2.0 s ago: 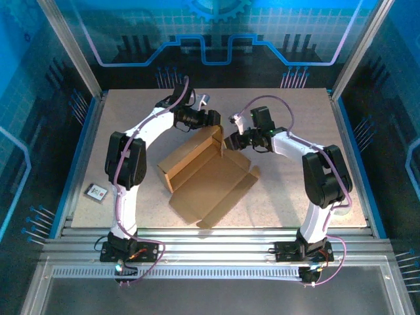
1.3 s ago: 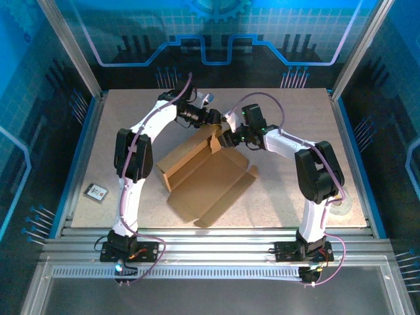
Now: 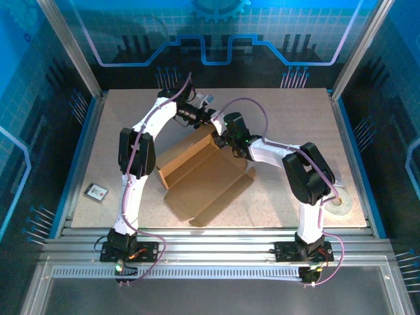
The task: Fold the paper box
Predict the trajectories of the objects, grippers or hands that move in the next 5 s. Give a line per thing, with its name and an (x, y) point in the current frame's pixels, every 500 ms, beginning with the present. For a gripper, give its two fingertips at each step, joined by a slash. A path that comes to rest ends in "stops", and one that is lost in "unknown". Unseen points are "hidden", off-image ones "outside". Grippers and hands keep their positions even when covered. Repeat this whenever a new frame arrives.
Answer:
brown cardboard box: (203, 174) (202, 174) (201, 173) (201, 173) (201, 173) (201, 173) (201, 173) (201, 174) (205, 175) (213, 169) (221, 158)
robot's left gripper: (212, 128)/(221, 125) (208, 126)/(221, 123) (202, 117)/(218, 118) (201, 115)/(219, 120) (200, 115)/(217, 122) (203, 117)/(220, 124) (207, 122)/(219, 127) (208, 123)/(218, 128) (208, 124)/(217, 128) (203, 118)/(212, 118) (186, 120)/(193, 114)
robot's right gripper: (214, 132)/(216, 131) (214, 141)/(220, 136) (225, 156)/(242, 148) (228, 140)/(245, 135) (228, 138)/(244, 134) (229, 144)/(246, 139) (230, 147)/(247, 142) (231, 148)/(247, 143) (232, 147)/(249, 142) (242, 141)/(259, 140) (273, 130)/(290, 135)

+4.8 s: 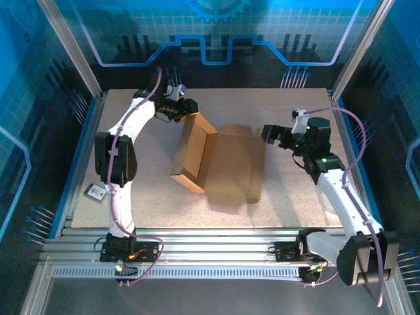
robot's left gripper: (191, 116)/(199, 112) (184, 124)/(189, 118) (183, 126)/(188, 120) (181, 132)/(188, 122) (176, 104)/(186, 101) (189, 111)/(200, 115) (192, 113)/(201, 118) (196, 118)/(203, 122) (198, 121)/(201, 122) (193, 126)/(196, 126) (192, 128)/(195, 128)
robot's right gripper: (264, 128)/(282, 130) (263, 141)/(276, 146) (252, 154)/(259, 156) (256, 146)/(257, 146) (247, 135)/(247, 134) (239, 130)/(239, 129) (238, 131)/(239, 131) (239, 131)/(240, 130) (235, 130)/(239, 126) (241, 136)/(258, 128) (257, 146)/(273, 144)

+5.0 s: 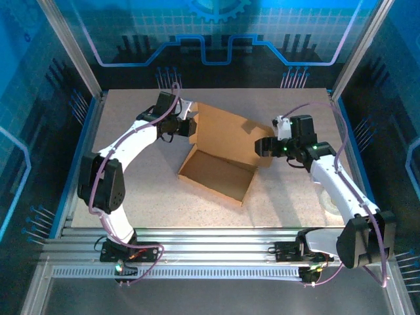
brown cardboard box: (224, 153) (224, 151) (224, 150) (223, 145) (222, 140) (219, 136) (213, 135) (210, 139) stops
robot's left gripper: (192, 128)/(195, 128) (190, 131)/(193, 131) (190, 133)/(193, 133) (189, 130)/(192, 130) (189, 123)/(192, 123) (188, 126)/(192, 126) (187, 135)/(191, 134) (187, 144)/(192, 144) (178, 136)/(187, 135) (168, 127)/(179, 127) (161, 122)/(177, 123)
robot's right gripper: (257, 146)/(273, 144) (259, 149)/(266, 149) (263, 144)/(264, 144) (261, 135)/(261, 135) (255, 124)/(255, 124) (254, 128)/(254, 128) (253, 133)/(253, 133) (248, 136)/(248, 136) (245, 139)/(252, 138) (243, 132)/(257, 127) (243, 123)/(254, 119)

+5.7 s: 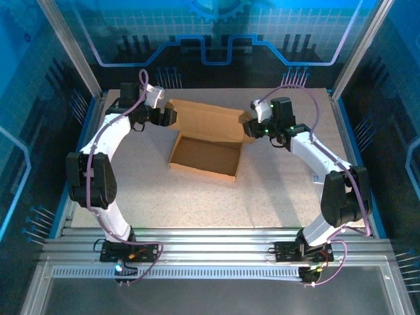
brown cardboard box: (208, 138) (208, 139) (208, 139) (210, 141) (212, 142) (214, 143) (214, 146) (213, 152) stops
robot's left gripper: (161, 111)/(176, 116) (168, 109)/(178, 114) (170, 115)/(177, 117) (175, 118)/(179, 120) (177, 123)/(180, 123) (178, 130)/(181, 129) (179, 137)/(182, 137) (178, 149)/(181, 149) (178, 154)/(181, 154) (179, 156)/(182, 156) (180, 161)/(182, 161)
robot's right gripper: (244, 126)/(251, 123) (244, 126)/(248, 124) (245, 130)/(249, 128) (246, 130)/(248, 130) (249, 130)/(250, 130) (250, 127)/(251, 127) (249, 128)/(250, 128) (248, 137)/(250, 138) (248, 140)/(249, 140) (248, 142)/(250, 142) (244, 158)/(249, 158)

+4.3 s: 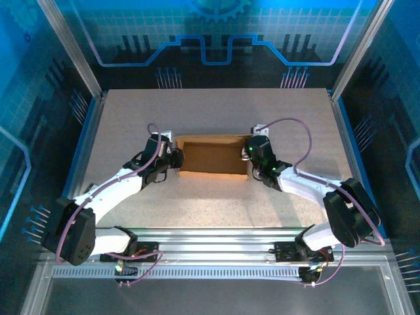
robot's left gripper: (179, 155)/(182, 154) (180, 160)/(182, 160) (180, 162)/(183, 162) (173, 167)/(188, 167) (169, 144)/(188, 142) (182, 137)/(197, 132) (183, 145)/(198, 140) (185, 154)/(200, 149) (184, 160)/(201, 156) stops
robot's right gripper: (248, 141)/(249, 141) (247, 151)/(249, 151) (241, 160)/(253, 159) (249, 161)/(265, 158) (243, 144)/(261, 145) (231, 131)/(246, 134) (222, 139)/(236, 143) (223, 150)/(238, 154) (224, 152)/(240, 157) (224, 159)/(242, 163) (224, 159)/(242, 163)

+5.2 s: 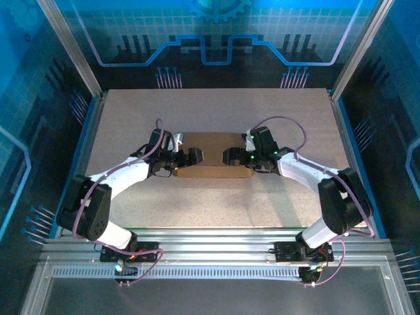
robot's left gripper: (185, 162)/(202, 157) (176, 150)/(194, 144) (174, 156)/(192, 150) (175, 159)/(193, 154) (178, 161)/(196, 155) (179, 157)/(196, 151) (180, 150)/(196, 143) (182, 150)/(197, 139) (182, 147)/(196, 135) stops
robot's right gripper: (225, 158)/(243, 161) (232, 145)/(251, 147) (236, 151)/(254, 155) (234, 158)/(252, 163) (232, 157)/(249, 162) (233, 156)/(250, 161) (238, 149)/(255, 155) (242, 145)/(258, 153) (243, 144)/(259, 154) (243, 140)/(259, 151) (243, 140)/(259, 151)

